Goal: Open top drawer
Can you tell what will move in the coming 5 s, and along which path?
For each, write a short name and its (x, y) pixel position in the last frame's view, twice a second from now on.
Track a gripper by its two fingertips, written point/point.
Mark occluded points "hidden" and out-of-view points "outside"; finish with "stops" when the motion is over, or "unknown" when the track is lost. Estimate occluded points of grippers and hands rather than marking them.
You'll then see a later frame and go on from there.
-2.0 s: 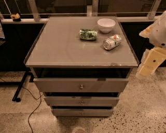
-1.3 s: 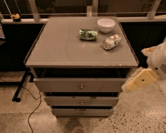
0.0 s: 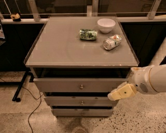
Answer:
robot gripper with yellow fingers: (131, 69)/(109, 97) (129, 70)/(108, 98) (124, 74)/(109, 94) (119, 79)/(111, 88) (115, 82)/(114, 84) (116, 87)/(115, 88) (116, 90)/(114, 92) (114, 90)/(112, 91) (113, 86)/(111, 87) (112, 81)/(110, 83) (112, 77)/(110, 78)

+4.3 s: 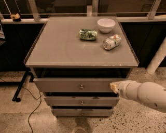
robot gripper with yellow fingers: (112, 83)/(110, 84) (112, 79)/(110, 80) (112, 75)/(110, 76) (111, 74)/(109, 75) (111, 73)/(109, 74) (109, 74)/(107, 75) (108, 74)/(106, 75) (108, 74)/(106, 75) stops

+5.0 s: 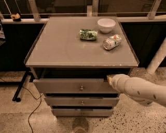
robot gripper with yellow fingers: (109, 75)/(107, 76) (109, 75)/(107, 76) (108, 73)/(106, 74) (108, 74)/(106, 75) (108, 75)/(106, 76) (108, 76)/(106, 77) (109, 76)/(107, 77) (110, 77)/(108, 78) (111, 78)/(109, 79) (109, 76)/(107, 77) (107, 77)/(106, 78)

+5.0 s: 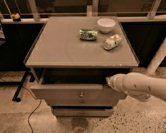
grey top drawer: (81, 85) (81, 86) (81, 87) (81, 89) (81, 89) (81, 89) (81, 89) (81, 89) (81, 90) (81, 91) (80, 94)
robot gripper with yellow fingers: (107, 77)/(106, 78) (108, 80)/(106, 81) (108, 83)/(107, 84) (112, 86)/(111, 88) (111, 83)/(109, 84) (109, 83)/(108, 84) (107, 82)/(106, 84) (109, 85)/(107, 87) (110, 89)/(109, 90) (112, 92)/(110, 93) (113, 95)/(111, 97)

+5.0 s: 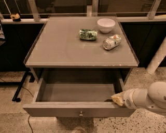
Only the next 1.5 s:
robot gripper with yellow fingers: (113, 95)/(111, 97) (113, 92)/(111, 94) (113, 89)/(111, 91) (113, 87)/(111, 89)

